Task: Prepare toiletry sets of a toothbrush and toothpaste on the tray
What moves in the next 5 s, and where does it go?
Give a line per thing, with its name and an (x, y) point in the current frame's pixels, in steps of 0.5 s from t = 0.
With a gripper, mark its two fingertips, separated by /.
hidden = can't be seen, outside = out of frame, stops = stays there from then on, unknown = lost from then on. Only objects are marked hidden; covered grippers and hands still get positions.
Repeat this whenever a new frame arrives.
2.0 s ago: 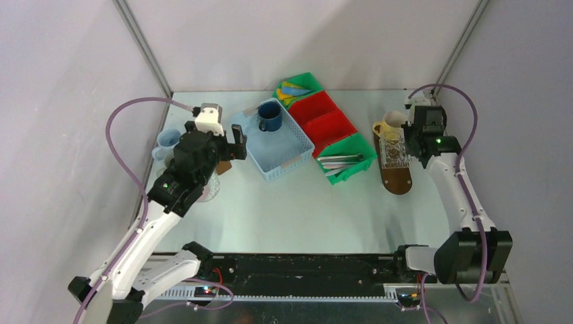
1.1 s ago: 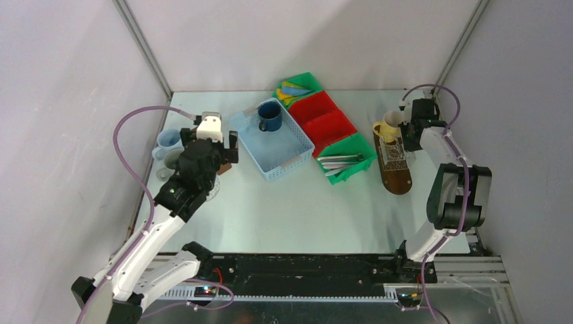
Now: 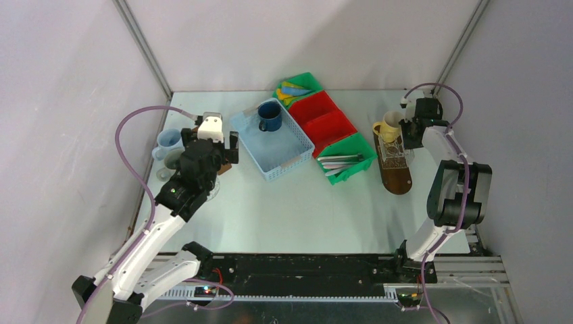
dark blue mug: (269, 116) (269, 116) (269, 116) (269, 116) (269, 116) (271, 114) (267, 117) (264, 119) (283, 127) (304, 141) (321, 147)
robot's left gripper: (201, 138)/(231, 140) (204, 138)/(234, 140) (221, 128)/(249, 128) (237, 118)/(262, 118) (247, 117)/(265, 120) (258, 124)/(268, 126) (263, 129)/(265, 130) (258, 133)/(260, 134) (272, 140)/(274, 141) (290, 158)/(292, 160) (298, 164)/(300, 166)
robot's right gripper: (407, 146)/(410, 145) (403, 140)/(419, 138) (401, 111)/(430, 113) (390, 124)/(418, 127) (400, 134)/(430, 137) (401, 136)/(431, 140) (406, 136)/(436, 143) (394, 142)/(422, 145) (369, 139)/(395, 138) (338, 145)/(362, 140) (322, 147)/(343, 142)

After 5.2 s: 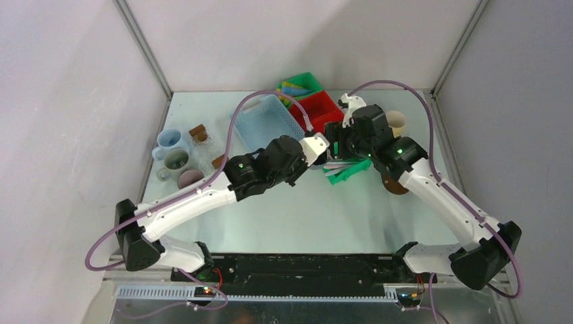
dark blue mug: (326, 149) (341, 155) (356, 162) (385, 168) (399, 171) stops
light blue plastic basket: (270, 135) (270, 135) (270, 135) (270, 135) (270, 135) (270, 135) (270, 135) (270, 135) (271, 135) (271, 135) (275, 154)
robot's left gripper: (300, 164)/(302, 166) (311, 169)/(313, 172) (298, 146)/(319, 169) (236, 134)/(264, 148) (205, 143)/(235, 149) (196, 141)/(227, 145) (196, 141)/(227, 145) (195, 141)/(226, 145) (224, 141)/(251, 151) (270, 139)/(291, 152) (287, 179)/(305, 193)
robot's right gripper: (320, 149)/(339, 145) (335, 155)/(337, 154) (365, 158)/(368, 157) (400, 168)/(403, 168) (415, 167)/(418, 167) (414, 170)/(416, 170) (412, 171)/(414, 171) (407, 169)/(419, 170) (405, 154)/(434, 159) (403, 149)/(434, 153) (397, 150)/(427, 153)

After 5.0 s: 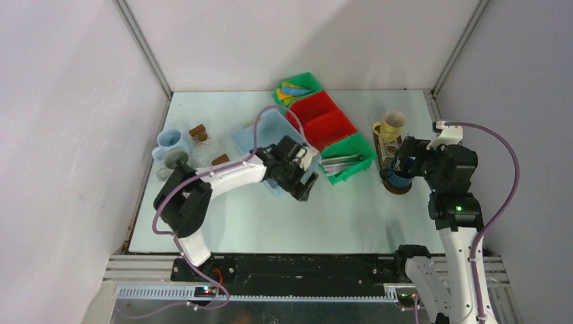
light blue plastic basket: (275, 152) (291, 204) stops
row of red and green bins: (324, 128) (324, 128) (324, 128) (324, 128) (324, 128) (324, 128) (324, 128) (324, 128) (321, 127) (309, 126) (303, 130)
clear toothbrush holder: (395, 148) (395, 148) hidden (395, 148) (395, 148) (395, 148) (395, 148) (395, 148) (397, 147) (406, 143) (406, 143)
robot's left gripper: (290, 185)/(307, 199) (317, 233)/(329, 251) (296, 177)/(314, 190) (220, 146)/(246, 147) (208, 147)/(235, 147) (205, 146)/(232, 145) (203, 146)/(230, 145) (202, 146)/(229, 145) (200, 146)/(227, 144) stops
robot's right gripper: (397, 150)/(427, 152) (385, 150)/(414, 150) (341, 141)/(367, 137) (296, 116)/(318, 107) (282, 125)/(300, 114) (275, 136)/(290, 124) (280, 143)/(296, 131) (303, 105)/(326, 108) (311, 122)/(322, 125) (303, 130)/(309, 131) (296, 135)/(309, 137)

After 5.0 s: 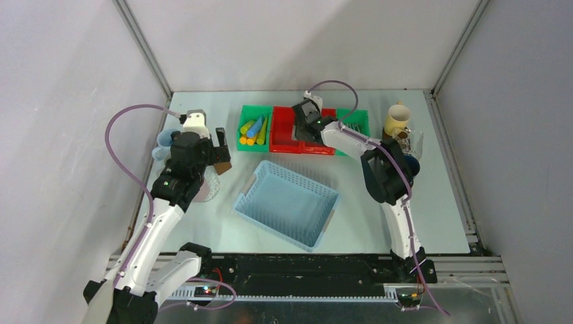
robot's right gripper: (296, 135)/(308, 137) (333, 95)/(355, 97) (393, 119)/(414, 127) (389, 135)/(402, 139) (390, 140)/(398, 142) (392, 143)/(394, 144) (388, 145)/(391, 146) (384, 144)/(394, 146) (399, 112)/(413, 117) stops

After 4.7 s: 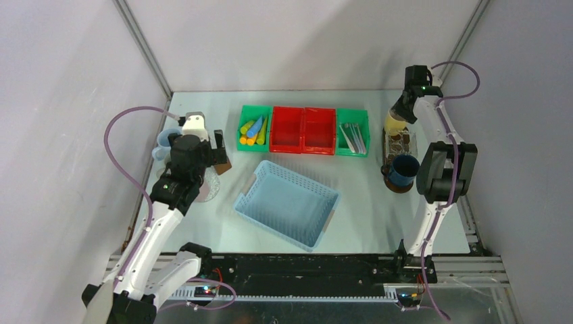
yellow mug: (397, 120) (397, 118) (394, 118) (394, 110) (405, 110) (408, 116) (401, 124) stops
robot's right gripper: (400, 114)/(408, 119) (403, 116)/(409, 121) (404, 122)/(405, 122) (406, 104)/(407, 105) (421, 105)/(422, 105) (420, 107)/(421, 107) (413, 117)/(414, 116) (407, 114)/(410, 113) (405, 111)/(416, 106) (410, 89)/(428, 85) (392, 106)/(402, 106)

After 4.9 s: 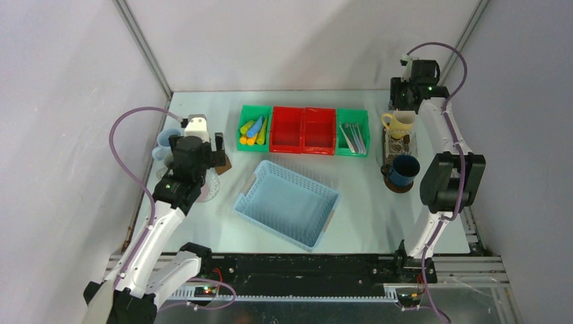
robot's left gripper: (189, 149)/(218, 148) (189, 149)/(218, 148) (189, 149)/(218, 148) (189, 149)/(218, 147) (189, 149)/(218, 147) (190, 149)/(218, 147) (194, 144)/(222, 142) (206, 129)/(234, 126) (224, 120)/(247, 121) (240, 121)/(254, 122) (252, 131)/(261, 133)
robot's right gripper: (391, 106)/(403, 106) (393, 113)/(398, 114) (394, 115)/(394, 115) (391, 119)/(391, 118) (390, 120)/(390, 120) (385, 123)/(396, 119) (389, 90)/(417, 85) (399, 112)/(425, 117) (388, 128)/(416, 131) (388, 135)/(418, 139) (391, 135)/(422, 139)

